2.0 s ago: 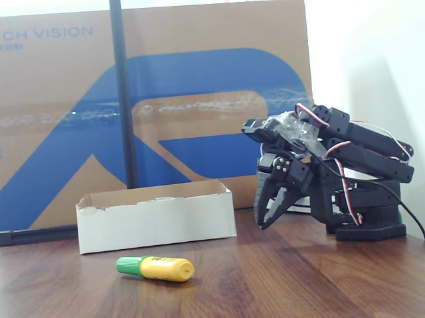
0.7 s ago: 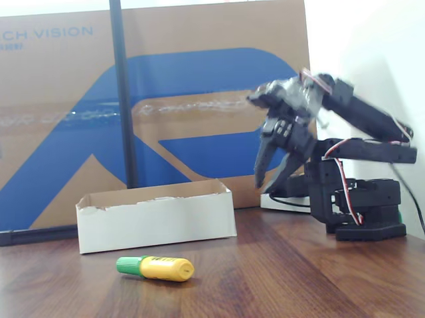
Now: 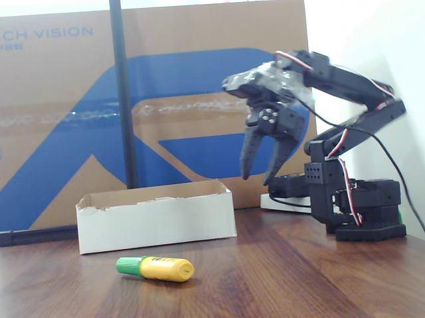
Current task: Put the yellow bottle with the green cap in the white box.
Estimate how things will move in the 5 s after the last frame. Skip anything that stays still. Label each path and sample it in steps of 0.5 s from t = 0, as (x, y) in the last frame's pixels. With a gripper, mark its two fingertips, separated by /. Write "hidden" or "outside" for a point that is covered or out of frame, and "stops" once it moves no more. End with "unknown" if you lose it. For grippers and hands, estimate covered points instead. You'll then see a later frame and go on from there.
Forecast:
yellow bottle with green cap: (157, 268) (157, 268) (157, 268) (157, 268) (157, 268) (157, 268) (157, 269) (157, 269) (160, 260) (164, 245) (166, 223)
black robot gripper: (244, 179)/(265, 185) (222, 190)/(246, 197) (200, 201)/(227, 209) (178, 212)/(208, 221) (161, 233)/(196, 240) (144, 253)/(184, 259) (146, 258)/(186, 265) (149, 263)/(188, 271) (155, 263)/(187, 271) (165, 260)/(185, 265) (166, 244)/(179, 249)

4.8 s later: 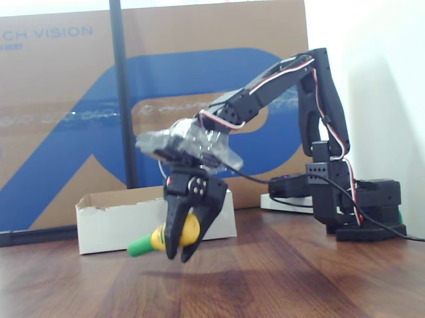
yellow bottle with green cap: (167, 236) (165, 204) (163, 172) (168, 173) (173, 174) (177, 176) hidden hidden hidden hidden hidden
black robot gripper: (171, 258)/(183, 262) (159, 222)/(172, 228) (148, 185)/(161, 194) (152, 185)/(164, 194) (155, 184)/(166, 194) (159, 183)/(168, 192) (164, 181)/(167, 185) (181, 181)/(184, 186) (198, 181)/(201, 187) (216, 190)/(220, 196) (235, 206)/(242, 212)

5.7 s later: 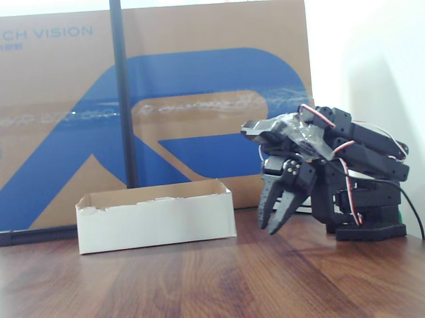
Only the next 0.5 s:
black robot gripper: (262, 229)/(271, 235) (272, 229)/(275, 233)

